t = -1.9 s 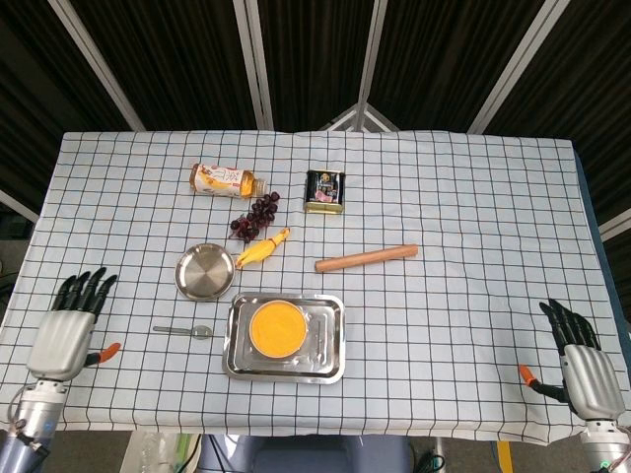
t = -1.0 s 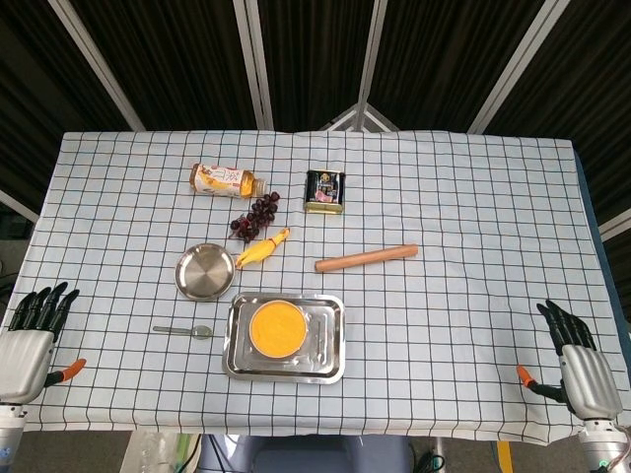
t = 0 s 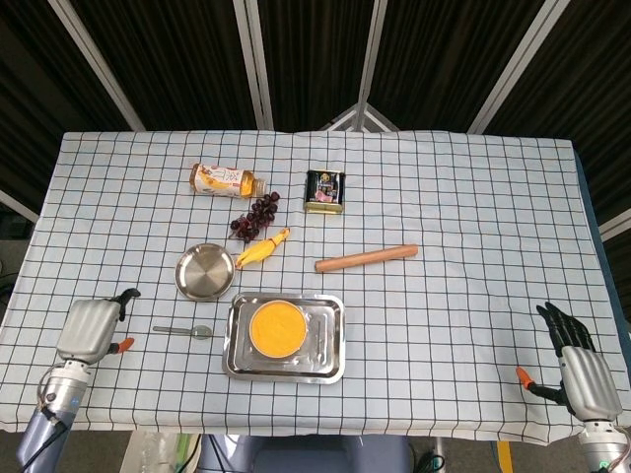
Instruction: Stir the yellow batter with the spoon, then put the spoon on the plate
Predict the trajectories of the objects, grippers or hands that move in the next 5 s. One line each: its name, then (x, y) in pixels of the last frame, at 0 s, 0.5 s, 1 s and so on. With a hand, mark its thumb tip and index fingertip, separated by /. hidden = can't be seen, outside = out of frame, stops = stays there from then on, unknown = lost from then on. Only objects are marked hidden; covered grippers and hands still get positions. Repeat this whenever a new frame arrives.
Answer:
clear plastic spoon: (183, 331) (183, 331) (183, 331) (183, 331) (182, 333) (185, 331) (218, 318) (256, 317) stops
left robot hand: (132, 340)/(139, 294) (166, 339)/(172, 315) (175, 333)/(179, 318) (175, 333)/(176, 322) (175, 334)/(177, 324) (178, 332)/(180, 322) (209, 320)/(211, 310) (246, 318)/(249, 303) (243, 319)/(248, 289) (226, 310)/(231, 285) (226, 310)/(232, 290)

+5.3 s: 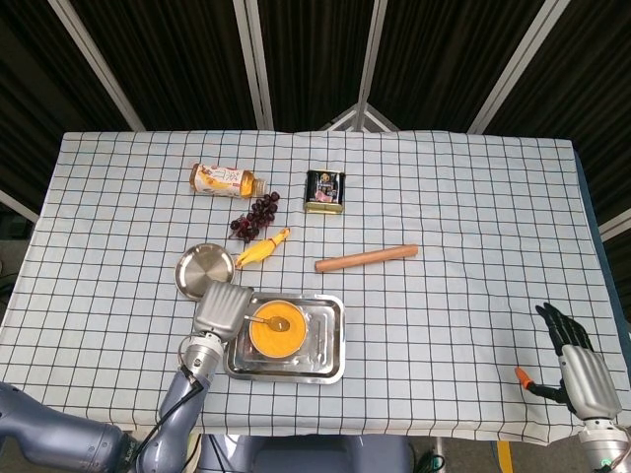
left robot hand: (242, 319)/(248, 300) (241, 319)/(246, 305) (243, 320)/(247, 308) (243, 320)/(247, 310) (243, 320)/(247, 310) (244, 317)/(250, 307) (255, 308)/(263, 298) (273, 314)/(287, 299) (280, 317)/(293, 302) (271, 315)/(285, 300) (275, 321)/(289, 306)

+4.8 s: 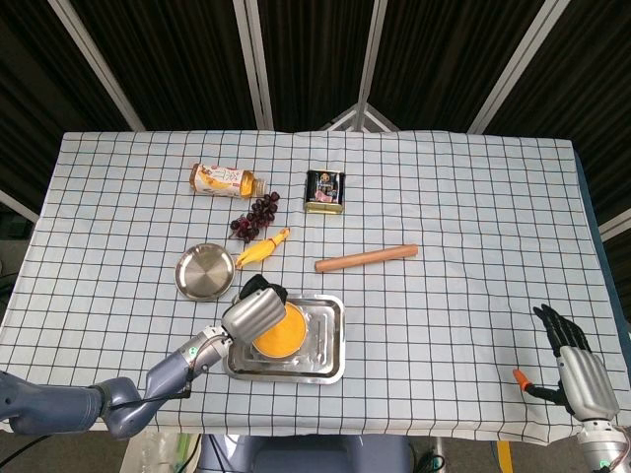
left robot hand: (269, 316)/(283, 302) (282, 326)/(297, 312) (285, 325)/(299, 312) (272, 315)/(287, 302) (277, 321)/(292, 307) (286, 324)/(301, 311) (287, 323)/(303, 310) (284, 323)/(299, 311) (292, 331)/(306, 320) (285, 331)/(299, 319) (274, 321)/(288, 307)

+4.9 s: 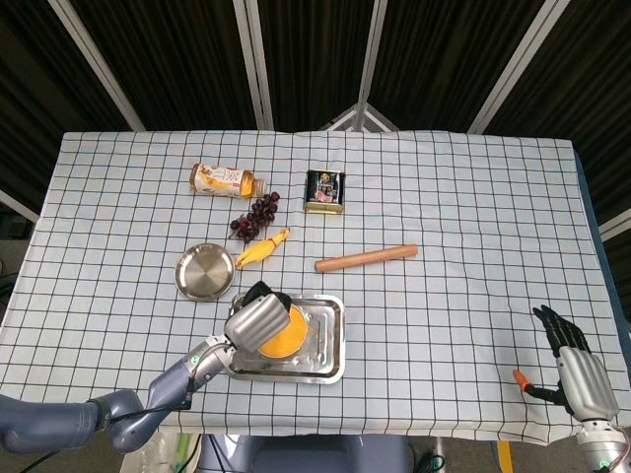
clear plastic spoon: hidden hidden hidden hidden hidden hidden hidden hidden hidden (235, 287) (199, 269)
left robot hand: (273, 321)/(287, 307) (278, 319)/(293, 306) (285, 321)/(301, 309) (283, 324)/(298, 311) (271, 316)/(284, 302) (266, 311)/(281, 298) (268, 316)/(283, 303) (278, 324)/(293, 313) (270, 316)/(283, 305) (224, 285)/(235, 270) (184, 267)/(191, 251)

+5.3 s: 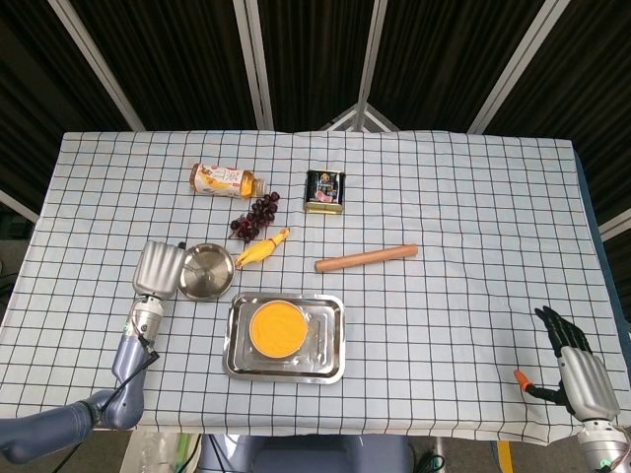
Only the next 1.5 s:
left robot hand: (176, 268)/(182, 253) (175, 273)/(180, 259) (159, 273)/(168, 246) (128, 323)/(133, 258)

